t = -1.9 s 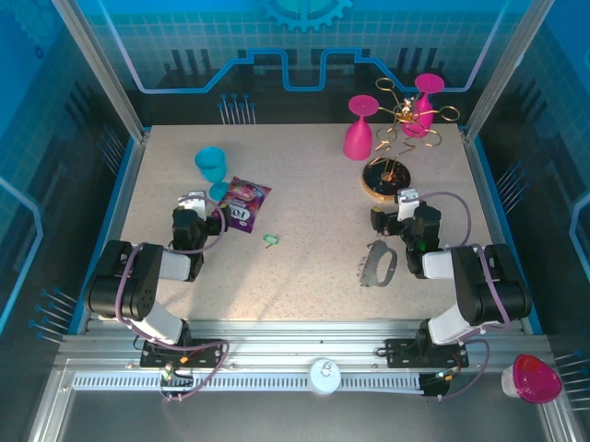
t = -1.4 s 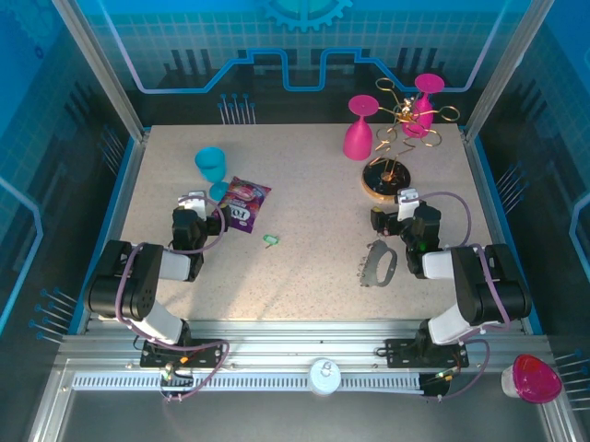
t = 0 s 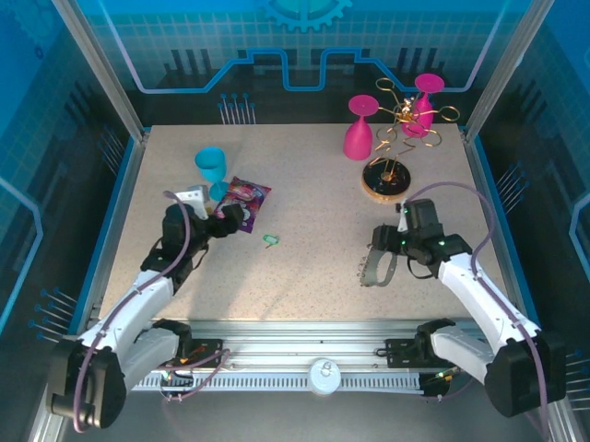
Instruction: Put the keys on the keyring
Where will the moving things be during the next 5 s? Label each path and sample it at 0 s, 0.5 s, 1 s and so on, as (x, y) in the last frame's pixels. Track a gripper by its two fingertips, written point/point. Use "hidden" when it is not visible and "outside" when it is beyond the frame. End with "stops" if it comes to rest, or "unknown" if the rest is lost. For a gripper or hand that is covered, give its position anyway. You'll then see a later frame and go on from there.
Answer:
metal keyring plate with red-tagged key: (379, 262) (379, 262) (379, 262) (379, 262) (379, 262) (378, 258) (360, 258) (326, 267) (317, 266) (309, 265) (313, 263)
robot's left gripper: (212, 210)/(238, 205) (263, 191)/(289, 203) (262, 199)/(288, 213) (261, 195)/(286, 210) (260, 195)/(286, 210) (260, 194)/(285, 209) (265, 198)/(286, 217) (287, 224)/(292, 244) (307, 238)/(307, 248) (309, 243)/(309, 252) (310, 244)/(310, 246)
robot's right gripper: (378, 236)/(398, 239) (352, 232)/(370, 221) (366, 273)/(368, 257) (369, 288)/(367, 275) (366, 289)/(364, 278) (365, 285)/(365, 284) (351, 261)/(351, 261) (334, 247)/(334, 247) (322, 241)/(322, 241) (316, 241)/(316, 240) (309, 240)/(309, 240)

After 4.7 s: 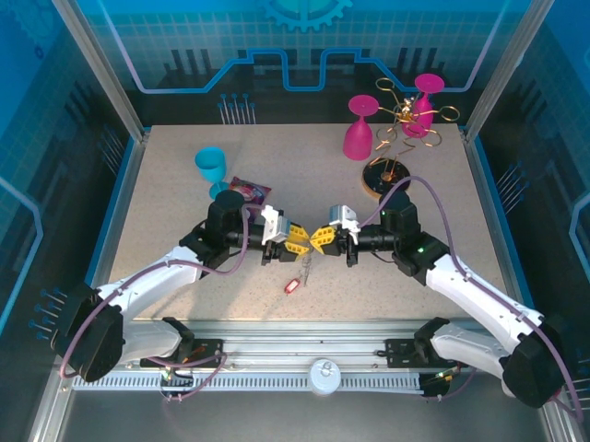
metal keyring plate with red-tagged key: (305, 265) (316, 261) (309, 254) (300, 260) (300, 261) (302, 261) (305, 262) (307, 263) (303, 263) (304, 260) (307, 260)
robot's left gripper: (310, 241)/(309, 250) (310, 244)/(310, 244) (303, 240)/(303, 241) (300, 246)/(300, 246) (300, 247)/(300, 247) (299, 240)/(299, 255) (297, 244)/(297, 255) (300, 247)/(300, 256) (301, 249)/(300, 255) (301, 249)/(301, 249) (308, 241)/(308, 241)
robot's right gripper: (312, 241)/(312, 240) (309, 240)/(309, 240) (323, 244)/(325, 233) (311, 250)/(311, 240) (303, 247)/(303, 243) (306, 248)/(306, 248) (311, 248)/(311, 248) (307, 251)/(307, 251) (303, 250)/(303, 250) (309, 246)/(311, 233) (313, 248)/(314, 239)

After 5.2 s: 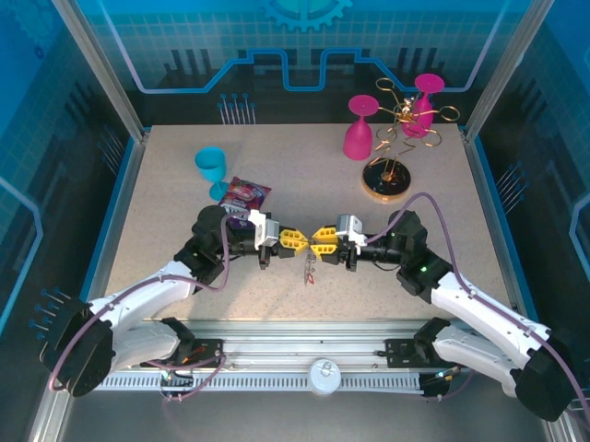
robot's right gripper: (312, 246)/(313, 238) (311, 246)/(312, 241) (314, 246)/(315, 238) (311, 248)/(311, 241) (309, 245)/(309, 245) (309, 245)/(309, 244) (312, 251)/(313, 241) (306, 247)/(306, 241) (307, 247)/(307, 247) stops

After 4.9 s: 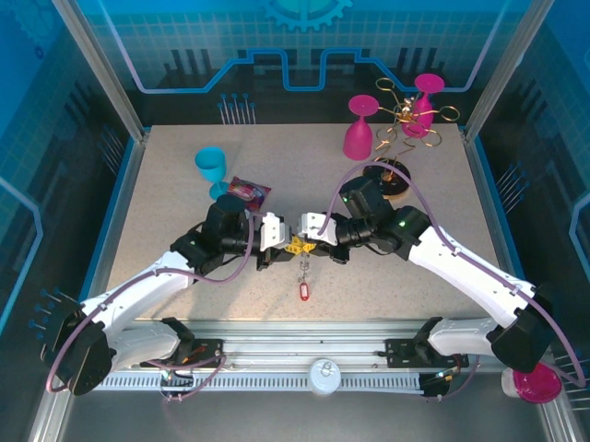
metal keyring plate with red-tagged key: (304, 263) (305, 261) (307, 265) (304, 261) (301, 264) (299, 266) (299, 264) (298, 262) (295, 261) (291, 255) (287, 250)
robot's left gripper: (303, 249)/(303, 250) (303, 248)/(303, 249) (304, 246)/(304, 246) (305, 244)/(305, 244) (304, 242)/(304, 247) (296, 239)/(298, 250) (296, 245)/(297, 254) (296, 251)/(296, 251) (292, 226)/(292, 226) (282, 219)/(282, 219) (285, 236)/(285, 235)
robot's right gripper: (305, 247)/(305, 247) (313, 249)/(316, 233) (314, 249)/(315, 239) (309, 246)/(310, 240) (307, 246)/(307, 245) (304, 248)/(304, 248) (302, 249)/(302, 248) (301, 251)/(301, 250) (318, 241)/(324, 227) (286, 269)/(288, 260) (296, 248)/(302, 237)

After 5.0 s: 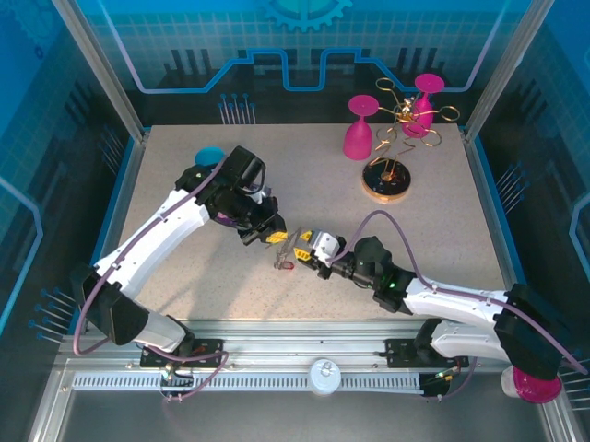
metal keyring plate with red-tagged key: (287, 250) (285, 259) (286, 264) (289, 265) (292, 261) (302, 250) (300, 261) (300, 255) (303, 261) (303, 264) (306, 266)
robot's left gripper: (285, 237)/(285, 237) (286, 249)/(286, 249) (287, 248)/(287, 248) (287, 248)/(287, 248) (279, 251)/(289, 233) (257, 200)/(273, 203) (294, 235)/(295, 252) (300, 244)/(299, 252) (301, 247)/(301, 248) stops
robot's right gripper: (296, 248)/(301, 238) (295, 253)/(298, 243) (294, 253)/(297, 245) (290, 250)/(292, 244) (292, 245)/(292, 245) (306, 229)/(306, 228) (306, 238)/(306, 238) (301, 247)/(301, 246) (304, 249)/(304, 240) (309, 250)/(310, 241) (304, 245)/(304, 244)

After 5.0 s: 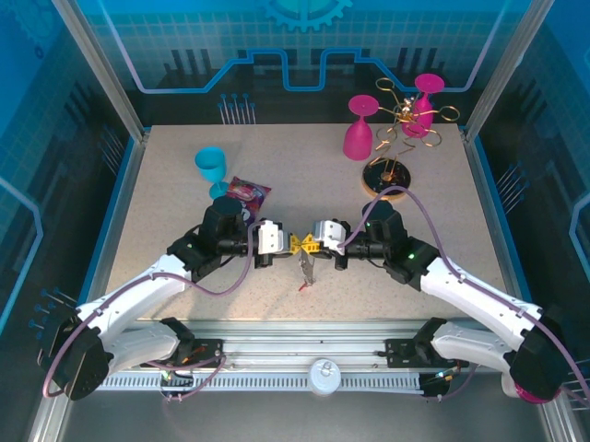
metal keyring plate with red-tagged key: (306, 266) (310, 267) (303, 265) (275, 259) (250, 254) (233, 252) (230, 241) (237, 250) (244, 244) (258, 229) (265, 236)
key with green tag: hidden hidden hidden hidden (270, 240) (270, 240) (270, 241) (274, 246) (303, 254) (328, 280) (327, 276)
robot's left gripper: (301, 246)/(301, 247) (300, 247)/(300, 251) (299, 249)/(299, 249) (283, 229)/(283, 229) (229, 226)/(229, 226) (220, 231)/(220, 231) (220, 230)/(220, 230) (221, 228)/(221, 228) (241, 223)/(242, 223) (255, 216)/(255, 217) (255, 218)/(256, 218)
robot's right gripper: (304, 245)/(304, 244) (302, 248)/(302, 248) (311, 248)/(314, 232) (328, 232)/(335, 223) (282, 234)/(289, 228) (278, 240)/(286, 237) (277, 238)/(283, 237) (276, 239)/(277, 239) (318, 258)/(318, 258) (331, 270)/(333, 269) (328, 267)/(336, 263)

